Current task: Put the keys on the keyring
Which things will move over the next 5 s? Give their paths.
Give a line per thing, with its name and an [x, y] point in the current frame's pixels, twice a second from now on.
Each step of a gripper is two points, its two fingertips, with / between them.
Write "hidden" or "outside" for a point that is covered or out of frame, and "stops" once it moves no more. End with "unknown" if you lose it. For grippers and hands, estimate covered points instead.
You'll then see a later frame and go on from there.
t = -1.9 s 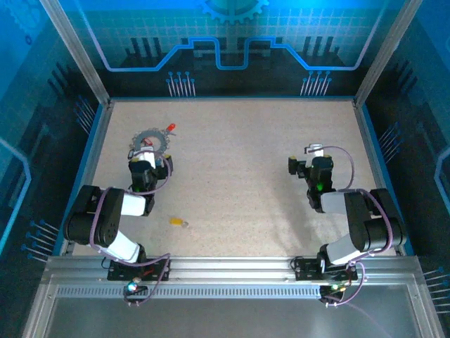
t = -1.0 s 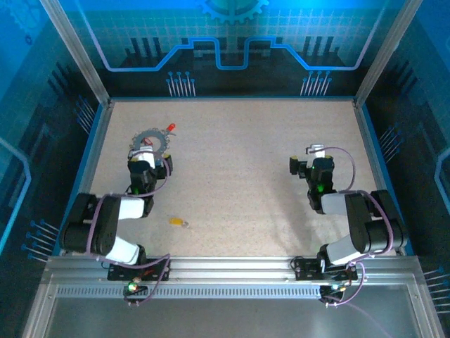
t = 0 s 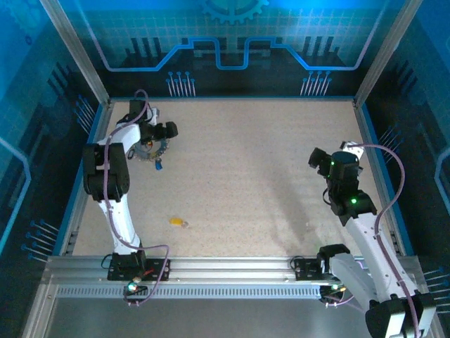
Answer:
metal ring disc with keyrings and tagged keys: [150, 144] [150, 144] [171, 154] [207, 173] [214, 177] stops
robot's left gripper: [155, 138]/[174, 132] [167, 148]/[184, 142] [187, 162]/[205, 157] [228, 182]/[246, 181] [183, 150]/[205, 150] [158, 162]/[181, 159] [150, 153]/[174, 147] [150, 154]/[174, 148] [150, 154]/[173, 148] [150, 154]/[174, 149] [156, 157]/[178, 154]
robot's right gripper: [321, 151]/[347, 163] [308, 155]/[335, 161] [295, 159]/[322, 163] [294, 161]/[317, 165] [260, 172]/[271, 179] [231, 188]/[237, 195] [220, 190]/[225, 197] [220, 190]/[224, 196] [220, 189]/[222, 191] [221, 190]/[222, 191] [224, 191]/[224, 191]

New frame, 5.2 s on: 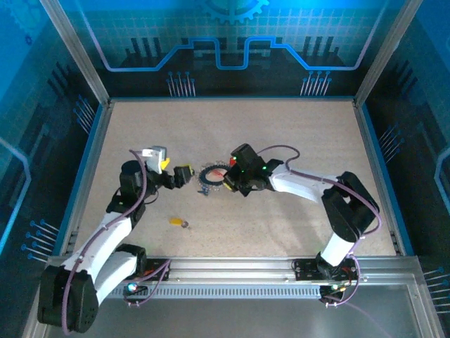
metal ring disc with keyrings and tagged keys: [215, 175] [219, 178] [226, 177] [224, 180] [224, 178] [223, 176] [225, 177] [227, 182] [229, 188] [234, 191] [239, 191]
robot's left gripper: [170, 159]/[189, 165] [203, 168]/[213, 187] [216, 176]/[220, 184] [215, 162]/[219, 171] [215, 162]/[219, 170] [218, 164]/[220, 167] [221, 165]/[221, 165] [221, 170]/[221, 170] [231, 177]/[231, 178] [237, 179]/[237, 179] [241, 178]/[241, 179]
robot's right gripper: [226, 184]/[226, 184] [232, 175]/[232, 175] [227, 164]/[227, 164] [225, 163]/[225, 163] [224, 164]/[224, 164] [223, 165]/[223, 165] [224, 164]/[224, 165] [249, 146]/[255, 152] [243, 174]/[244, 165] [243, 182]/[243, 174] [243, 178]/[243, 178]

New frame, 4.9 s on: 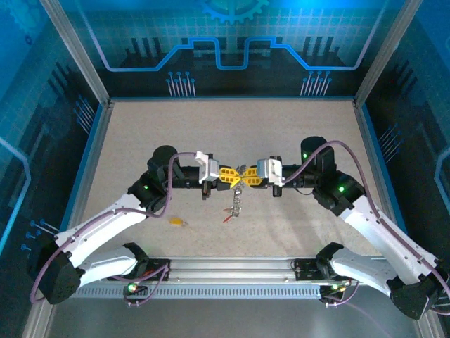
robot's left gripper: [241, 178]/[241, 179] [237, 170]/[237, 179] [239, 171]/[240, 179] [237, 174]/[237, 182] [237, 174]/[238, 181] [239, 175]/[239, 180] [238, 176]/[238, 177] [240, 179]/[240, 180] [245, 179]/[245, 180] [246, 175]/[246, 175] [248, 173]/[248, 173]
robot's right gripper: [243, 179]/[243, 177] [247, 176]/[247, 176] [248, 176]/[248, 176] [247, 175]/[247, 175] [245, 176]/[245, 176] [245, 176]/[245, 176] [246, 182]/[246, 173] [245, 184]/[245, 176] [246, 183]/[247, 176] [250, 175]/[250, 171] [250, 174]/[251, 165]

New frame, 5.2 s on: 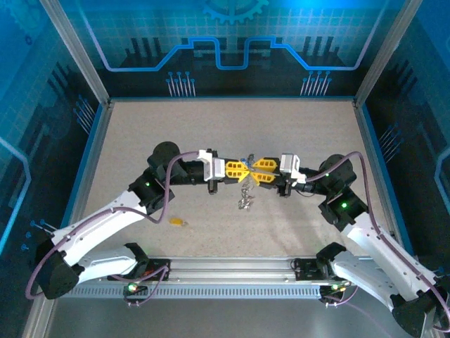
metal ring disc with keyrings and tagged keys: [247, 182] [248, 181] [250, 189] [250, 191] [248, 189] [248, 190] [247, 190] [244, 189] [243, 186] stops

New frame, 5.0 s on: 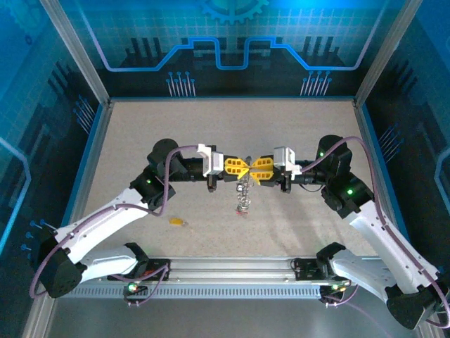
metal ring disc with keyrings and tagged keys: [245, 184] [249, 187] [251, 186] [245, 189] [243, 191] [248, 222] stops
robot's left gripper: [249, 168]/[249, 169] [249, 169]/[249, 170] [251, 169]/[251, 171] [240, 168]/[241, 178] [241, 171]/[243, 182] [248, 176]/[248, 176] [232, 169]/[235, 178] [227, 174]/[230, 185] [226, 177]/[228, 188] stops
robot's right gripper: [251, 173]/[251, 168] [252, 171]/[252, 169] [254, 170]/[254, 170] [253, 175]/[253, 175] [251, 176]/[251, 176] [251, 175]/[251, 175] [277, 158]/[288, 154] [272, 201]/[280, 202] [269, 229]/[276, 230] [266, 231]/[271, 231] [267, 231]/[268, 231]

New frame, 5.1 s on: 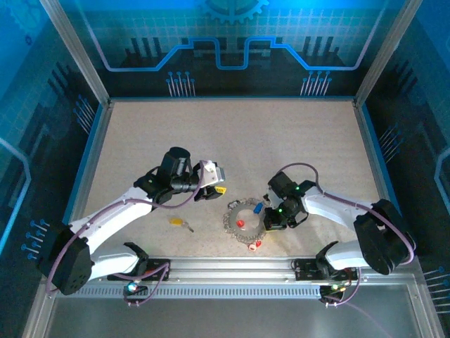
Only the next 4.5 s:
metal ring disc with keyrings and tagged keys: [246, 220] [239, 215] [234, 211] stops
robot's left gripper: [223, 177]/[225, 189] [226, 180]/[228, 193] [216, 176]/[219, 188] [214, 173]/[217, 185] [213, 176]/[216, 188] [211, 176]/[214, 189] [211, 176]/[214, 188] [211, 176]/[214, 188] [211, 176]/[214, 188] [221, 182]/[222, 195]
robot's right gripper: [267, 229]/[267, 229] [263, 218]/[263, 218] [255, 209]/[257, 208] [259, 209]/[264, 201] [260, 217]/[260, 209] [257, 216]/[257, 209] [256, 215]/[256, 212] [255, 215]/[255, 213] [253, 216]/[253, 214] [251, 209]/[251, 209]

